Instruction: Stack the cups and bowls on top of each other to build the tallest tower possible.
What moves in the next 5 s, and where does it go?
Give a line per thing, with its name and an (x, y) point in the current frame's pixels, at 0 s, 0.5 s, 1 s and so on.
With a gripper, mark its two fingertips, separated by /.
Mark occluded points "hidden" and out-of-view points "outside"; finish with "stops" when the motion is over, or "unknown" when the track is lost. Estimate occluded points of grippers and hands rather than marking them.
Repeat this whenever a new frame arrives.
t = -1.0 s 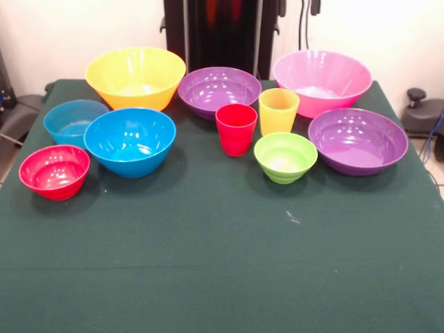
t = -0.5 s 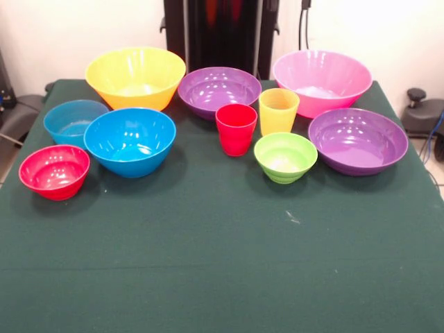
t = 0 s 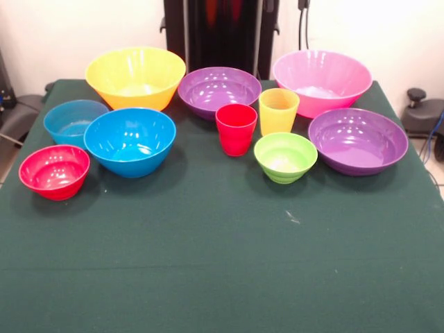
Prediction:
gripper: (302, 9)/(277, 11) (298, 16)/(274, 18) (275, 28)/(251, 30) (265, 34)/(242, 36) (261, 38)/(239, 40) (260, 42)/(237, 45) (254, 54)/(231, 57) (261, 70)/(237, 73) (267, 75)/(243, 79) (247, 79)/(223, 83) (231, 83)/(207, 86)

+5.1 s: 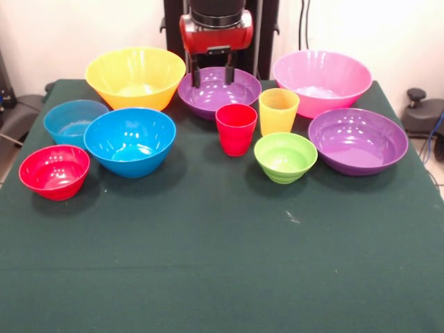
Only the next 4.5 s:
gripper: (227, 84)/(203, 87) (218, 87)/(194, 90) (221, 92)/(198, 96) (226, 101)/(203, 105) (220, 107)/(198, 112) (212, 111)/(190, 116) (209, 113)/(186, 117) (181, 112)/(158, 116) (162, 106)/(139, 110) (168, 96)/(145, 100)

